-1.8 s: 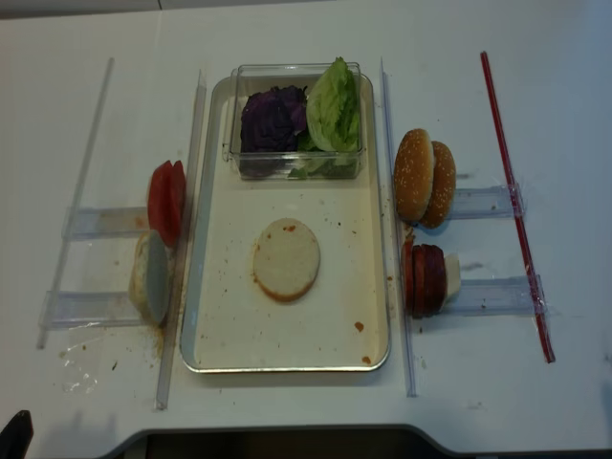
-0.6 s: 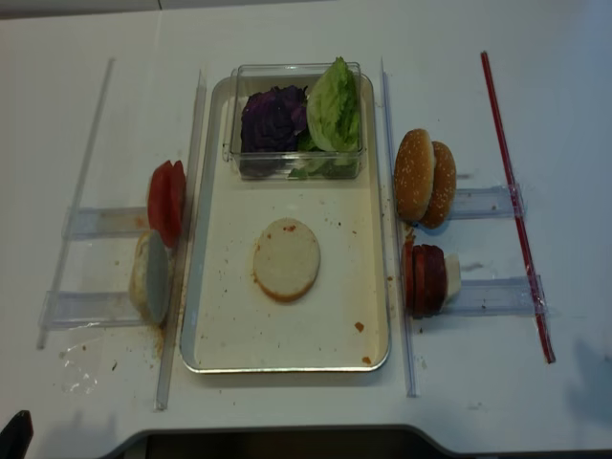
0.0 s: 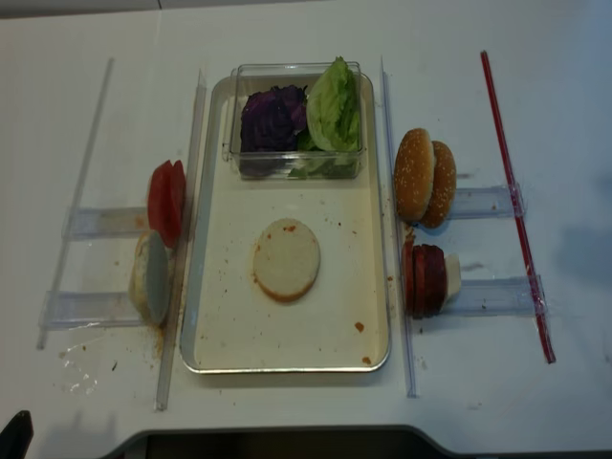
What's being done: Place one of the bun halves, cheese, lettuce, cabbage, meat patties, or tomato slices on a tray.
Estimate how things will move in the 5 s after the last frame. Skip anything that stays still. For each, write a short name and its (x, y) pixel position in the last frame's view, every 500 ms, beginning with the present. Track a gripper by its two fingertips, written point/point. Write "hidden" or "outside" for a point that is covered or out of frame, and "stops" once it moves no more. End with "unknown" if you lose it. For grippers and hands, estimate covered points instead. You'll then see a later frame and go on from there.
right gripper: outside outside (405, 44)/(469, 37) (340, 66)/(395, 57) (305, 92)/(355, 82) (300, 114)/(349, 104) (298, 129)/(346, 120) (299, 132)/(345, 123) (303, 136)/(344, 128) (314, 137)/(339, 133) (327, 134)/(337, 132)

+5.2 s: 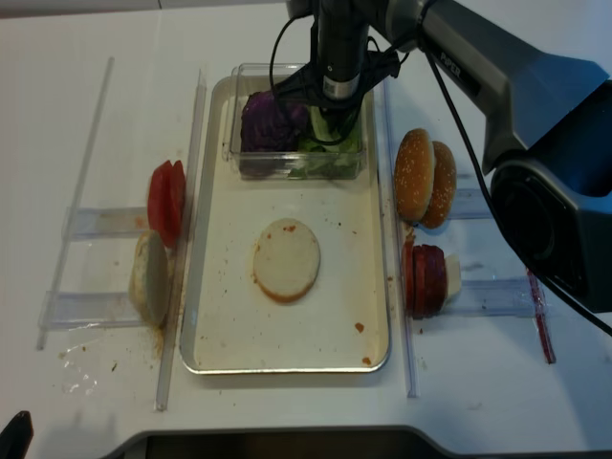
green lettuce leaf: (329, 114) (326, 90) (323, 79) (321, 72) (318, 64) (304, 132) (299, 190) (288, 240) stops
right gripper: (331, 132)/(337, 131) (328, 107)/(333, 106) (322, 93)/(328, 92) (315, 81)/(321, 80) (309, 69)/(315, 68) (292, 133)/(298, 132) (289, 194)/(295, 193) (281, 249)/(286, 248) (274, 248)/(293, 241) (267, 244)/(301, 230) (268, 236)/(313, 217)

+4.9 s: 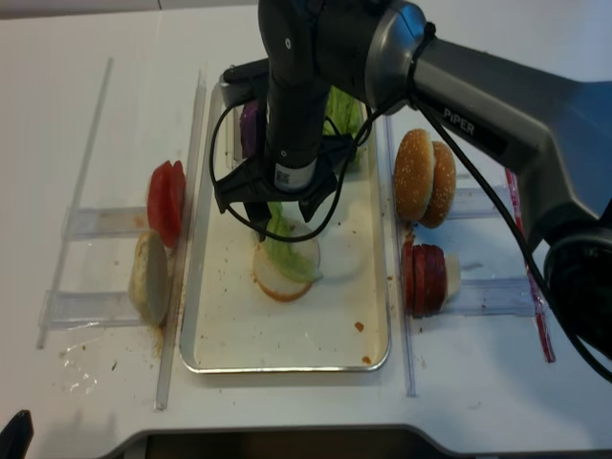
right gripper: (262, 241)/(307, 222) (297, 208)/(345, 193) (364, 182)/(417, 172) (481, 165)/(539, 163) (562, 190)/(610, 193) (587, 278)/(610, 282) outside outside outside outside outside

